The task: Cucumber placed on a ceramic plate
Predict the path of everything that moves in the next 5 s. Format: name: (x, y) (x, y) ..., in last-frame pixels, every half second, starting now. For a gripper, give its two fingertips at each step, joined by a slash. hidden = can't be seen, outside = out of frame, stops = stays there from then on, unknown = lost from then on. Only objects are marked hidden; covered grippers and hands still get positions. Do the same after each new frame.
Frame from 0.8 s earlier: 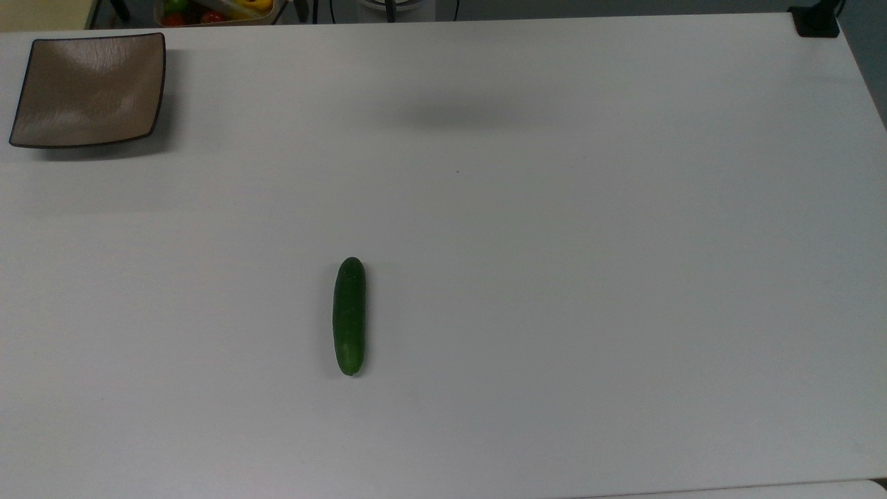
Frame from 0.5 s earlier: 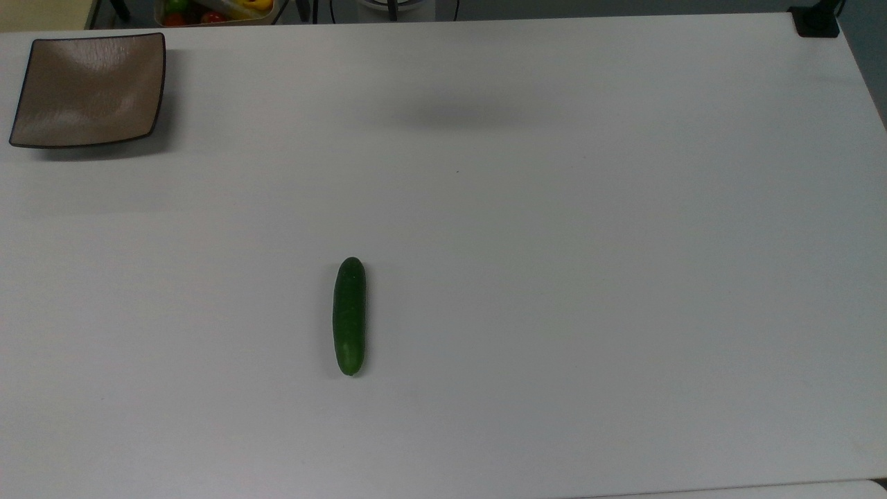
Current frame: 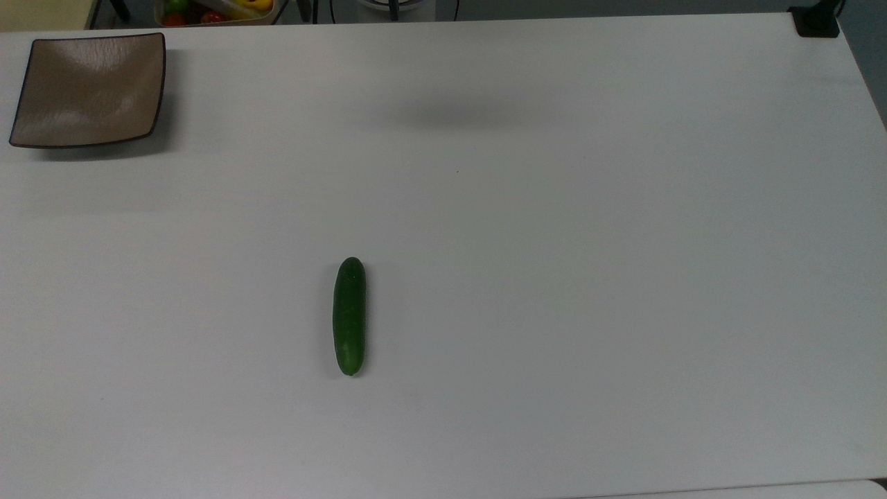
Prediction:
green cucumber: (349, 316) (349, 316) (349, 316) (349, 316) (349, 316) (349, 316) (355, 316) (363, 315) (359, 310) (319, 263) (274, 143)
black two-finger gripper: outside outside (298, 191)/(388, 191) (311, 250)/(394, 251) (324, 304)/(399, 305) (328, 320)/(399, 320) (333, 324)/(394, 324) (344, 327)/(384, 327) (341, 324)/(379, 324) (298, 275)/(340, 278) (252, 154)/(297, 156)

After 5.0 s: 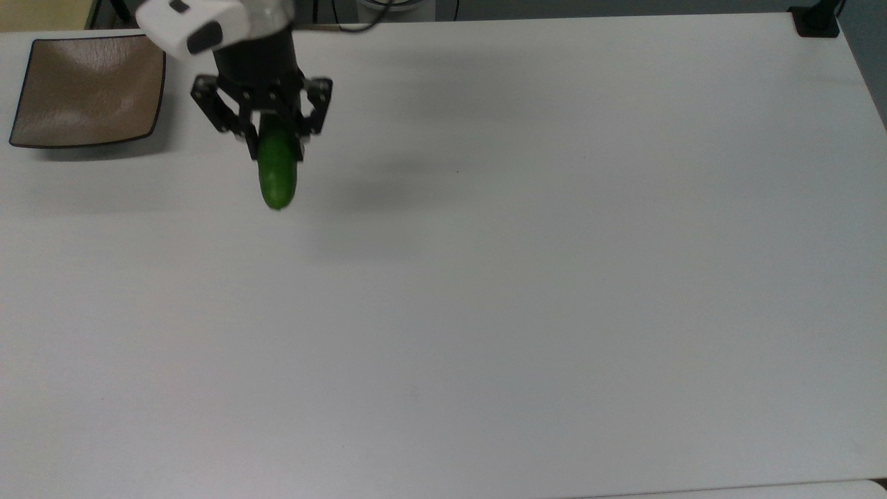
green cucumber: (277, 147) (205, 56) (130, 13) (96, 47) (96, 83) (97, 90) (100, 91) (106, 90) (104, 91) stops
black two-finger gripper: (255, 158)/(301, 161) (186, 68)/(230, 64) (112, 27)/(154, 21) (79, 55)/(118, 52) (81, 91)/(117, 88) (71, 93)/(123, 90) (54, 68)/(123, 64) (36, 22)/(112, 17) outside outside outside

